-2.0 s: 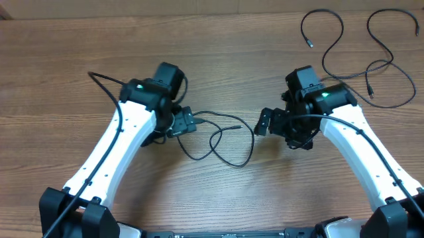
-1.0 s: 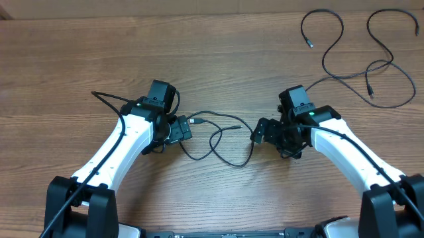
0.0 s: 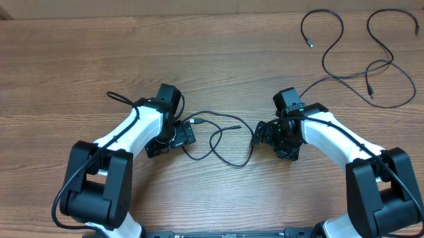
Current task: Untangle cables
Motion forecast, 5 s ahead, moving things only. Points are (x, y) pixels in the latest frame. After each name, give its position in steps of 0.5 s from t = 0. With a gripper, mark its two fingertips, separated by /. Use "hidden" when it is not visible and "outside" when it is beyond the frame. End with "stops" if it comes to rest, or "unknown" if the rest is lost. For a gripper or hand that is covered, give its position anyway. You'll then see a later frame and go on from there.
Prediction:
robot's left gripper: (160, 152)/(188, 142) (162, 151)/(183, 144) (161, 151)/(184, 144) (162, 151)/(184, 145) (165, 150)/(182, 146) (165, 150)/(183, 145) (165, 150)/(183, 145) (166, 149)/(184, 144) (166, 149)/(184, 145) (166, 149)/(183, 145) (174, 149)/(176, 148)
robot's right gripper: (253, 144)/(278, 154) (254, 144)/(279, 154) (253, 143)/(278, 154) (255, 144)/(277, 153) (257, 146)/(275, 153) (247, 153)/(267, 157) (244, 144)/(266, 148) (237, 151)/(258, 153) (248, 153)/(256, 156) (263, 155)/(263, 155) (268, 137)/(268, 137)

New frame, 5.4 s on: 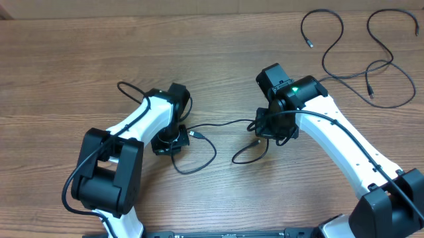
short black USB cable: (219, 142) (219, 129) (234, 120) (235, 119) (235, 119) (235, 119) (235, 119) (234, 119) (232, 121) (219, 129) (207, 135)
robot's left gripper: (172, 154)/(172, 154) (164, 131)/(164, 131) (145, 113)/(155, 111) (177, 128)/(198, 124) (204, 148)/(222, 136) (201, 151)/(214, 140) (199, 147)/(211, 135) (202, 144)/(209, 137) (201, 144)/(205, 140) (192, 155)/(192, 155) (150, 144)/(150, 144)
robot's right gripper: (267, 135)/(267, 136) (281, 125)/(282, 125) (290, 120)/(290, 120) (290, 120)/(290, 120) (289, 120)/(290, 120) (288, 118)/(289, 119) (286, 119)/(287, 119) (286, 119)/(287, 119) (285, 119)/(287, 119) (285, 119)/(287, 120) (282, 120)/(283, 120)

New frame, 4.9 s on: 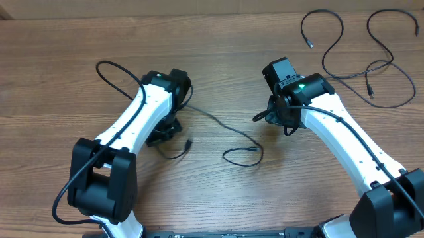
short black USB cable: (208, 136) (199, 135) (190, 134) (189, 133) (188, 133) stops
robot's left gripper: (154, 144)/(155, 144) (137, 141)/(137, 141) (137, 140)/(138, 140) stops
robot's right gripper: (283, 119)/(284, 119) (251, 130)/(262, 131) (225, 167)/(246, 163) (211, 164)/(236, 167) (219, 148)/(235, 155) (241, 135)/(245, 138) (249, 129)/(257, 133) (214, 171)/(218, 168) (201, 178)/(216, 167) (201, 153)/(228, 152) (204, 136)/(223, 140)

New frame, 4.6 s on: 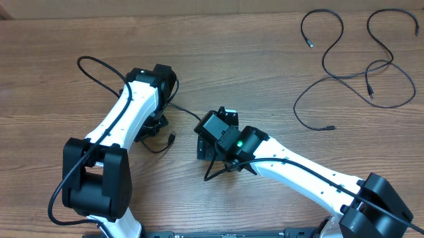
short black USB cable: (187, 130) (187, 130) (190, 127) (196, 124) (194, 126) (191, 129) stops
robot's left gripper: (139, 138)/(139, 137) (139, 138)/(139, 137) (139, 138)/(139, 138) (139, 137)/(140, 137) (140, 136)/(141, 136) (127, 144)/(155, 134) (133, 136)/(165, 127) (151, 144)/(172, 136) (158, 157)/(174, 146) (163, 148)/(176, 137) (160, 152)/(170, 144)
robot's right gripper: (203, 148)/(230, 149) (205, 134)/(225, 139) (211, 119)/(227, 124) (244, 85)/(254, 92) (251, 105)/(263, 110) (235, 116)/(252, 118) (234, 123)/(254, 126) (215, 127)/(233, 127) (210, 130)/(228, 129) stops

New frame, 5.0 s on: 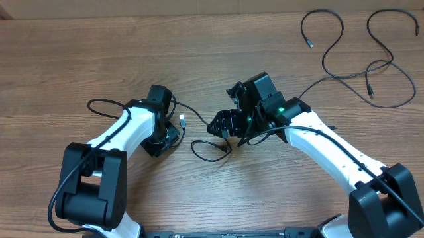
short black USB cable: (189, 132) (186, 137) (180, 134) (180, 134) (180, 134) (180, 134) (188, 124) (200, 123) (202, 132) stops
robot's left gripper: (160, 152)/(170, 144) (146, 160)/(146, 160) (134, 135)/(134, 135) (134, 135)/(134, 135) (134, 135)/(134, 135) (134, 135)/(135, 135) (134, 135)/(134, 135) (134, 136)/(135, 136) (137, 147)/(138, 147) stops
robot's right gripper: (210, 131)/(228, 130) (212, 131)/(227, 131) (204, 142)/(219, 140) (189, 166)/(200, 155) (190, 178)/(198, 165) (196, 167)/(196, 167) (226, 114)/(226, 114) (268, 111)/(270, 112) (268, 130)/(269, 131) (268, 137)/(275, 138) (255, 127)/(277, 132)

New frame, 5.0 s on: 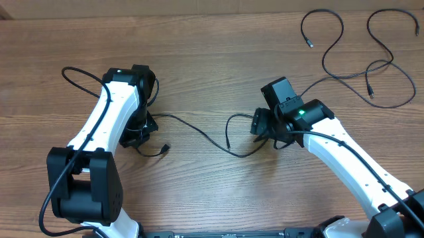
short black USB cable: (202, 134) (202, 134) (202, 134) (202, 134) (202, 134) (203, 134) (212, 132) (232, 129) (244, 130) (250, 131) (285, 140)
robot's left gripper: (135, 147)/(136, 147) (135, 146)/(136, 146) (135, 144)/(136, 144) (135, 144)/(137, 144) (135, 144)/(137, 144) (135, 144)/(137, 144) (136, 143)/(137, 142) (124, 148)/(153, 135) (128, 145)/(159, 133) (129, 129)/(162, 115) (125, 129)/(158, 115)
robot's right gripper: (255, 127)/(277, 132) (228, 124)/(245, 127) (222, 137)/(236, 138) (225, 137)/(233, 138) (223, 140)/(231, 140) (228, 142)/(228, 142) (258, 106)/(258, 106) (302, 99)/(302, 100) (304, 106)/(304, 106) (314, 118)/(314, 118) (353, 128)/(353, 128)

